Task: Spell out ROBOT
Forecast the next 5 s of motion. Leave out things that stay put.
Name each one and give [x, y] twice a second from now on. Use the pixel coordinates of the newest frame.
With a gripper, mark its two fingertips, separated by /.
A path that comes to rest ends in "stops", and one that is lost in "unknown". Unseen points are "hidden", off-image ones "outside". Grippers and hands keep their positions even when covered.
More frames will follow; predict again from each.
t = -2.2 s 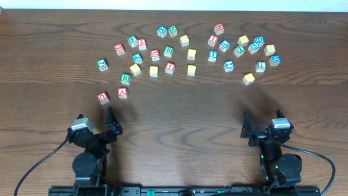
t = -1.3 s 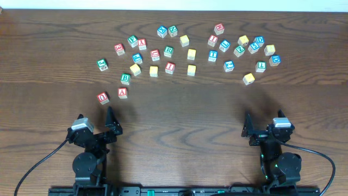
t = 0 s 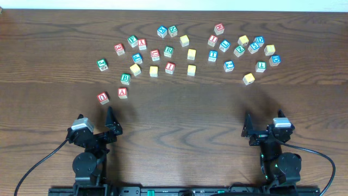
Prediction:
robot's left gripper: [82, 115]/[109, 108] [82, 115]/[109, 108] [82, 115]/[109, 108] [83, 113]/[111, 108] [76, 95]/[107, 88] [77, 72]/[110, 68] [90, 59]/[120, 59] [95, 48]/[125, 50] [110, 43]/[138, 47] [125, 45]/[150, 50] [131, 38]/[156, 45]

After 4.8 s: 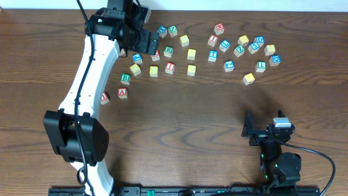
robot's left gripper: [131, 38]/[156, 45] [130, 37]/[155, 46] [145, 42]/[168, 52] [151, 42]/[173, 53] [157, 43]/[178, 54] [158, 42]/[179, 53] [159, 41]/[179, 51] [160, 46]/[178, 55] [161, 49]/[178, 57] [161, 48]/[178, 57] [160, 45]/[177, 53]

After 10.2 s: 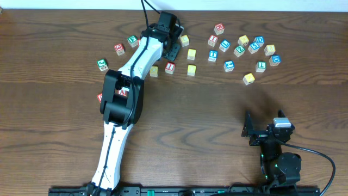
robot's left gripper: [166, 49]/[171, 52] [166, 49]/[171, 51] [166, 48]/[171, 51] [166, 33]/[171, 35] [161, 24]/[167, 27] [153, 26]/[159, 29] [142, 27]/[149, 30] [142, 52]/[149, 55] [147, 77]/[153, 79] [144, 98]/[151, 99] [146, 104]/[152, 105]

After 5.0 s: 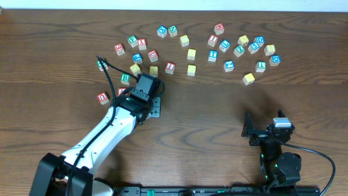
robot's left gripper: [146, 104]/[152, 105] [147, 107]/[153, 107] [148, 104]/[155, 104] [150, 107]/[156, 107] [151, 107]/[157, 108] [150, 107]/[158, 108] [147, 107]/[161, 108] [150, 95]/[164, 98] [151, 73]/[170, 77] [150, 55]/[170, 60] [156, 56]/[175, 61]

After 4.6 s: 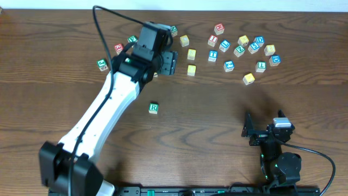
robot's left gripper: [152, 53]/[172, 58] [157, 57]/[176, 62] [173, 58]/[190, 65] [183, 53]/[200, 60] [187, 60]/[204, 66] [186, 55]/[203, 60] [184, 61]/[201, 65] [183, 60]/[199, 64] [184, 66]/[198, 70] stops

